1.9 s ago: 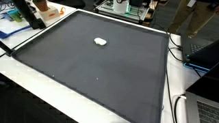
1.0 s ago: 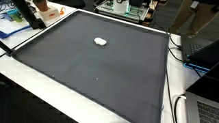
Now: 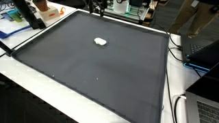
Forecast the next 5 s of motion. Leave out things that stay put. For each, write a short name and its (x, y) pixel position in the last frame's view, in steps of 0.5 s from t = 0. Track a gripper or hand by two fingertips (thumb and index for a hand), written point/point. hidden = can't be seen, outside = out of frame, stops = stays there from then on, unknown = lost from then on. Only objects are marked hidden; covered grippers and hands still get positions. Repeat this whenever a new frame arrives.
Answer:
gripper: (91, 14)/(102, 17) (92, 17)/(102, 20) (89, 22)/(98, 26) (91, 24)/(101, 28) (92, 24)/(103, 27) (99, 23)/(111, 27) (100, 21)/(112, 28) (94, 22)/(106, 30) (92, 16)/(105, 24) (89, 8)/(105, 15) (88, 9)/(104, 16)

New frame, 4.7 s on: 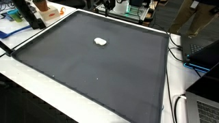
gripper: (89, 8)/(105, 16) (87, 10)/(103, 18) (83, 19)/(100, 25) (78, 25)/(94, 30) (79, 25)/(93, 31) (81, 30)/(95, 36) (82, 37)/(95, 43) (83, 40)/(95, 46) (83, 39)/(95, 45) (79, 39)/(91, 46) (69, 49)/(78, 56)

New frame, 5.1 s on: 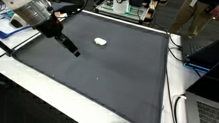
wooden roller with black grip block: hidden hidden hidden hidden hidden hidden hidden hidden (155, 12) (125, 21) (124, 18)
human hand: (214, 10)/(214, 14) (211, 12)/(212, 16) (214, 11)/(214, 15) (215, 12)/(214, 15) (210, 12)/(210, 15) (212, 13)/(210, 16) (206, 11)/(204, 15) (187, 1)/(185, 3) (153, 0)/(151, 2) (123, 13)/(119, 19) (122, 4)/(118, 9)
gripper: (69, 48)/(78, 55) (75, 33)/(87, 37) (83, 16)/(97, 18) (84, 16)/(97, 17) (88, 15)/(100, 16) (97, 11)/(111, 11) (103, 4)/(118, 3) (103, 3)/(117, 3) (103, 3)/(118, 2) outside outside

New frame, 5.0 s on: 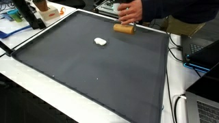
wooden roller with black grip block: (124, 18) (128, 18) (129, 17) (129, 17) (127, 16) (126, 17) (125, 17) (115, 13) (115, 3) (115, 1) (113, 1)
human hand: (122, 4)/(118, 9) (125, 1)/(121, 5) (127, 0)/(123, 4) (127, 0)/(123, 3) (132, 0)/(128, 2) (158, 0)/(155, 1) (190, 9)/(187, 12) (208, 12)/(205, 15) outside outside outside

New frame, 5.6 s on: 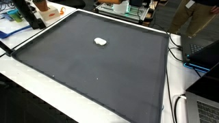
wooden roller with black grip block: (110, 1) (99, 10) (93, 16) (96, 18) (98, 20) (99, 22) (99, 25) (99, 28) (98, 30) (98, 31) (99, 25)
gripper: outside outside outside (92, 10)/(100, 13) (93, 5)/(102, 8) (95, 9)/(103, 12) (94, 17)/(102, 19) (93, 19)/(101, 20) (91, 20)/(99, 22) (91, 17)/(99, 19) (94, 2)/(102, 4)

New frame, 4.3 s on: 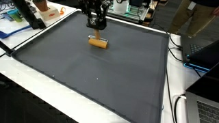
wooden roller with black grip block: (97, 33) (98, 27) (99, 22) (98, 27) (99, 28) (100, 28) (101, 27) (102, 20) (99, 19) (98, 25) (99, 26)
gripper: (91, 23)/(99, 25) outside/(101, 2) (94, 12)/(101, 14) (93, 18)/(99, 21) (92, 18)/(99, 22) (93, 18)/(100, 22) (96, 19)/(102, 22) (96, 4)/(103, 7) (92, 7)/(98, 11) (93, 14)/(98, 19) (95, 17)/(101, 21)

